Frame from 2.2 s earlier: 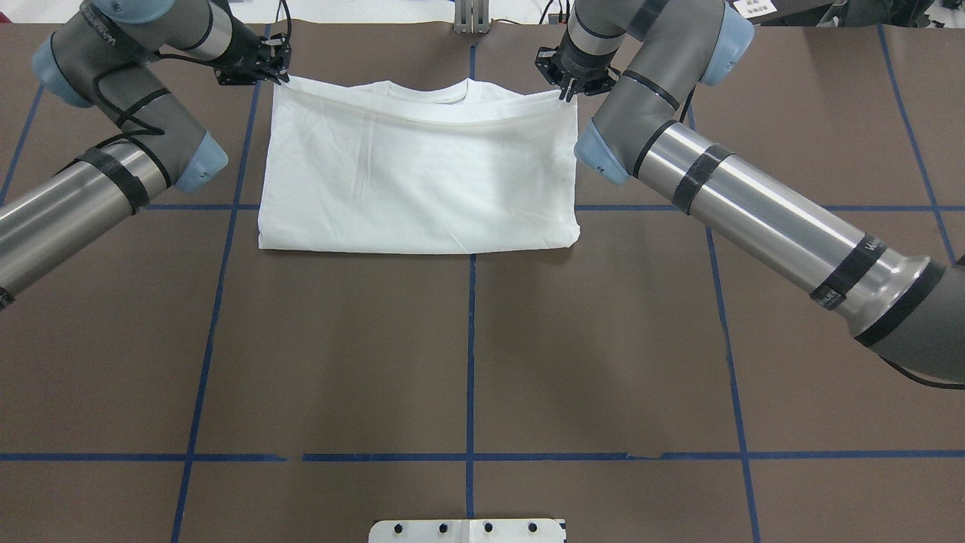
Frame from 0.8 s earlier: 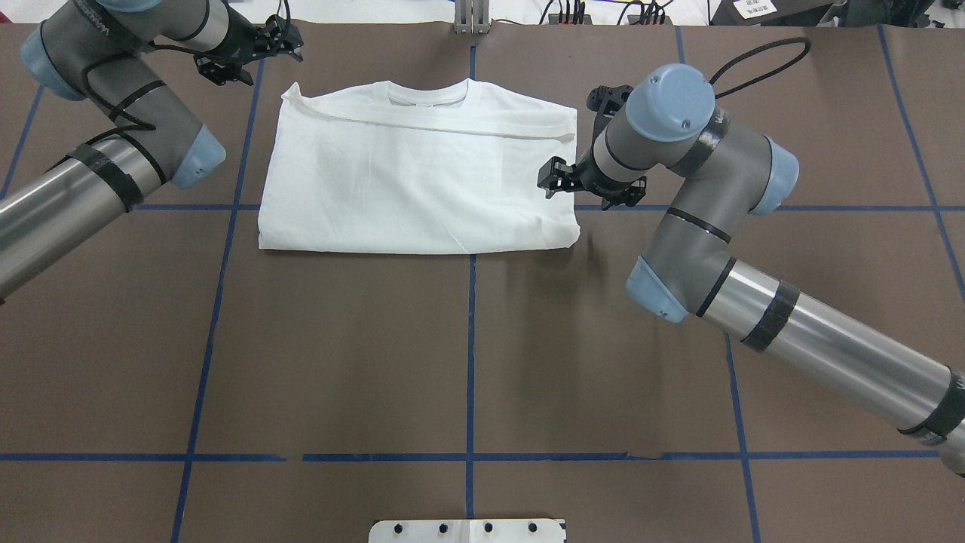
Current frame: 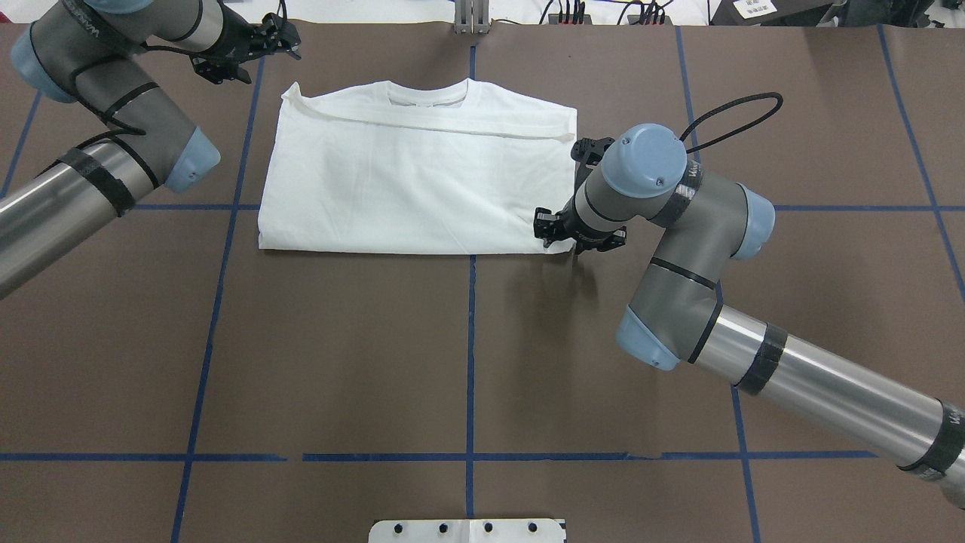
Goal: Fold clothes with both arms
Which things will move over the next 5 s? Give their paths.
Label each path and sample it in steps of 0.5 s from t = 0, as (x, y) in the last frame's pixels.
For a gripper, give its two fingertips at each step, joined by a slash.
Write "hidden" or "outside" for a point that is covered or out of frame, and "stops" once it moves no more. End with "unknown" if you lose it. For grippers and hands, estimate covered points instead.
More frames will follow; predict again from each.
white t-shirt: (419, 169) (421, 168) (463, 210) (510, 256) (557, 302) (573, 336) (587, 368) (601, 400) stops
robot's left gripper: (251, 78)/(297, 57) (251, 78)/(297, 57) (253, 77)/(299, 56) (254, 77)/(300, 55) (255, 76)/(301, 54) (252, 78)/(298, 57) (252, 80)/(298, 58) (276, 97)/(323, 73) (337, 227)/(383, 194) (391, 367)/(438, 329) (403, 400)/(447, 366)
robot's right gripper: (547, 242)/(577, 248) (563, 230)/(565, 231) (601, 232)/(604, 233) (659, 300)/(662, 301) (675, 432)/(679, 433) outside outside (641, 504)/(717, 519) (630, 382)/(708, 392) (662, 307)/(741, 312) (659, 290)/(735, 294)

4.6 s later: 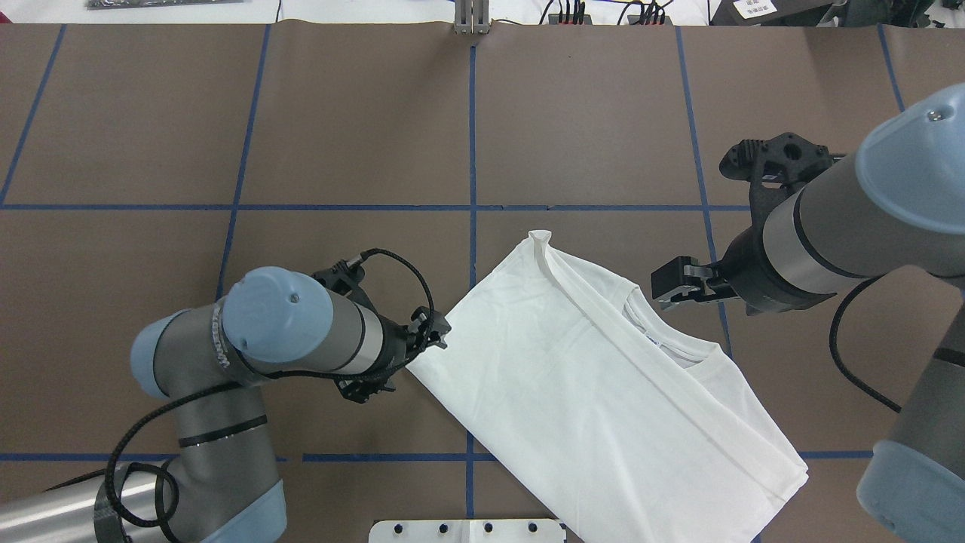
white t-shirt: (602, 403) (602, 403) (602, 403) (602, 403) (602, 403) (603, 403) (565, 370) (520, 321) (494, 285) (488, 271) (483, 257)
robot's left gripper: (396, 389)/(444, 352) (403, 395)/(447, 362) (404, 382)/(441, 354) (406, 376)/(438, 352) (423, 369)/(439, 357) (430, 352)/(432, 351) (400, 288)/(402, 287) (372, 215)/(373, 214) (386, 151)/(388, 150) (391, 118)/(393, 117) (398, 106)/(402, 105)

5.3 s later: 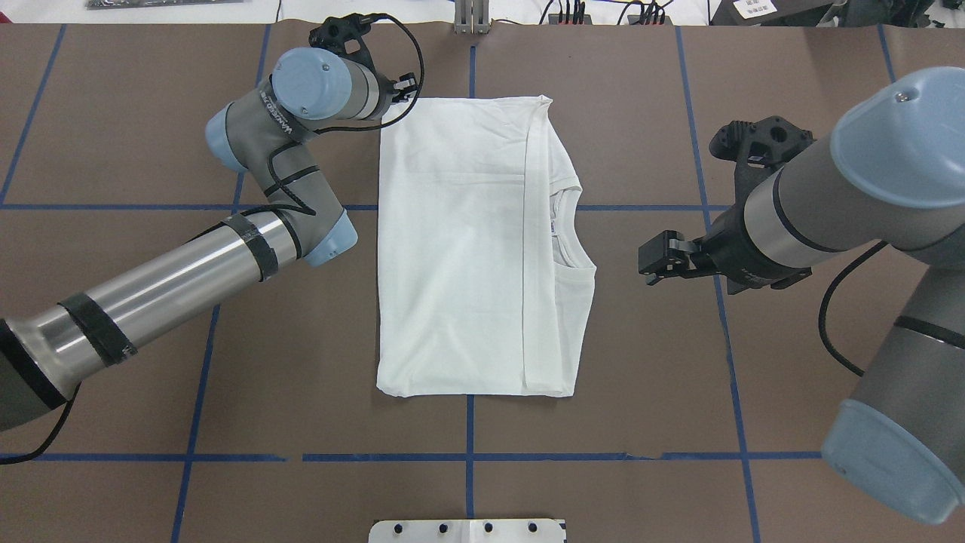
robot's left gripper: (387, 103)/(404, 97) (355, 90)/(401, 75) (316, 119)/(364, 105) (288, 142)/(342, 128) (267, 173)/(323, 159) (271, 184)/(326, 170) (271, 185)/(327, 171) (272, 186)/(328, 172) (276, 189)/(331, 176) (279, 194)/(334, 180) (280, 196)/(335, 182)
robot's right gripper: (651, 278)/(725, 286) (617, 279)/(687, 285) (564, 274)/(630, 276) (526, 255)/(586, 255) (504, 245)/(559, 245) (511, 251)/(565, 250) (516, 255)/(569, 251) (519, 256)/(572, 251) (523, 256)/(576, 252) (529, 258)/(582, 253) (541, 256)/(594, 250)

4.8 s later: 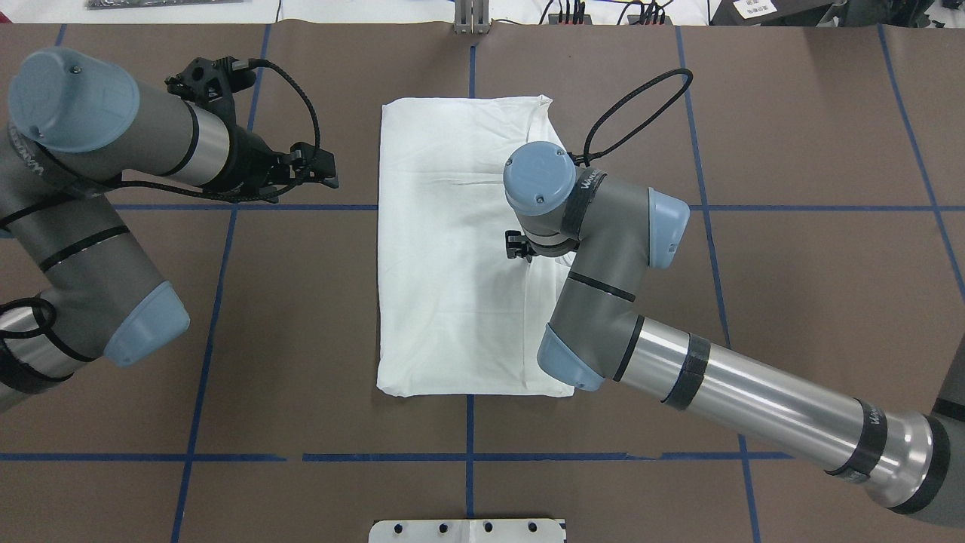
robot's left gripper: (280, 195)/(335, 181) (281, 198)/(336, 184) (290, 203)/(344, 190) (296, 205)/(351, 191) (296, 206)/(351, 192) (294, 207)/(349, 193) (295, 208)/(349, 195) (296, 209)/(351, 196) (301, 208)/(355, 194) (313, 231)/(367, 214) (338, 329)/(391, 304)
robot's right gripper: (534, 257)/(587, 252) (551, 255)/(604, 249) (598, 249)/(652, 239) (607, 246)/(662, 234) (562, 271)/(618, 259) (542, 302)/(597, 288) (548, 307)/(602, 292) (570, 307)/(624, 292) (609, 316)/(664, 302) (604, 318)/(661, 304) (583, 319)/(645, 308)

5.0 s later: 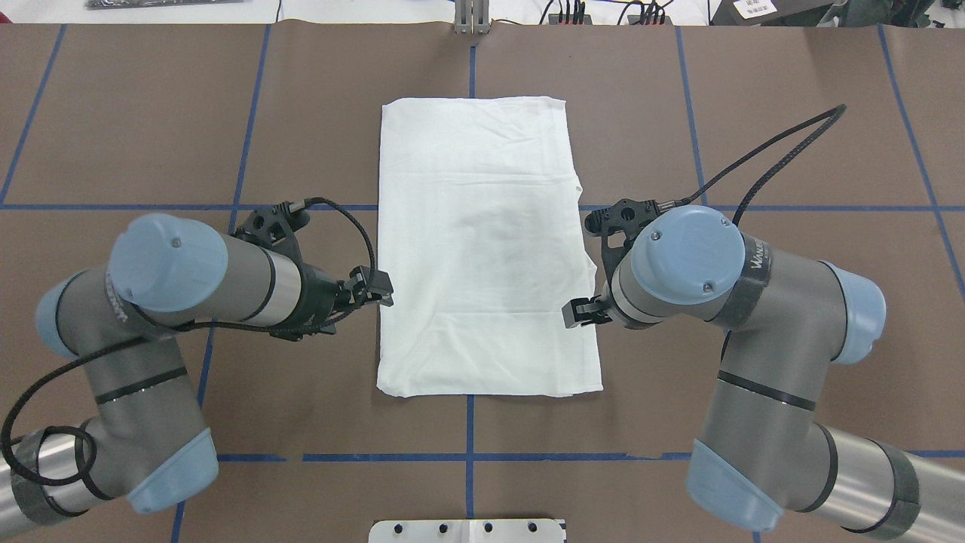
robot's left gripper: (340, 335)/(393, 310) (367, 392)/(419, 367) (370, 385)/(419, 362) (373, 383)/(417, 362) (385, 379)/(412, 367) (392, 375)/(407, 368) (404, 370)/(405, 369) stops
robot's right gripper: (582, 319)/(644, 308) (575, 319)/(638, 311) (575, 319)/(638, 311) (576, 317)/(640, 309) (577, 315)/(641, 308) (577, 316)/(641, 308) (566, 328)/(630, 329) (532, 341)/(591, 365) (533, 348)/(581, 385) (536, 367)/(583, 403) (537, 366)/(583, 401)

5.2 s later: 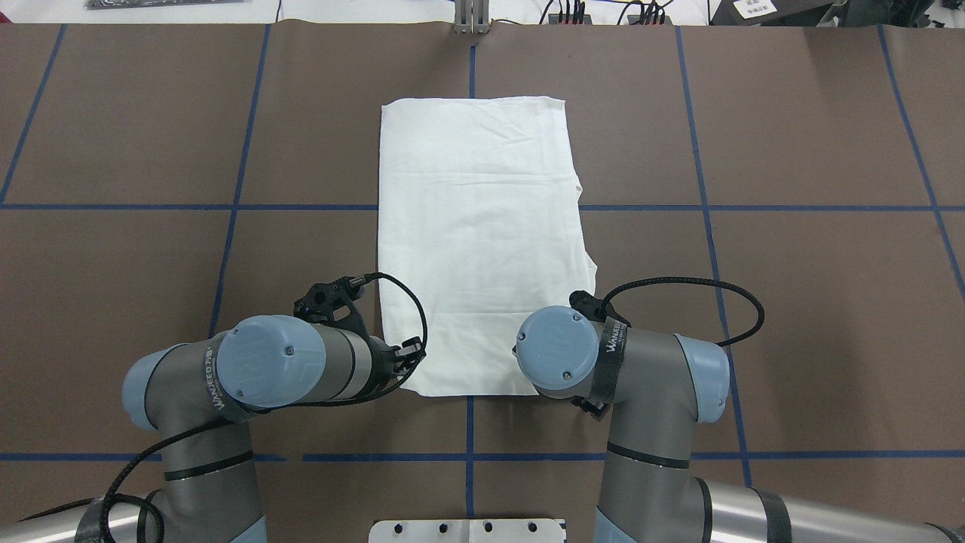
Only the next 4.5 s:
white t-shirt: (482, 250) (482, 250) (484, 252) (488, 258) (485, 260) (475, 302) (459, 357) (449, 368) (453, 330) (453, 311)
robot's left gripper: (405, 368)/(407, 367) (405, 368)/(406, 367) (405, 368)/(406, 367) (406, 368)/(407, 368) (408, 369)/(409, 368) (391, 405)/(393, 405) (364, 487)/(366, 486) (360, 497)/(362, 496) (352, 410)/(354, 409) (359, 330)/(360, 330)
robot's right gripper: (539, 367)/(584, 401) (541, 369)/(582, 400) (542, 375)/(566, 394) (545, 377)/(550, 381) (540, 369)/(545, 373) (541, 405)/(546, 409) (536, 474)/(541, 478) (529, 451)/(535, 455) (528, 365)/(534, 368) (512, 286)/(517, 289)

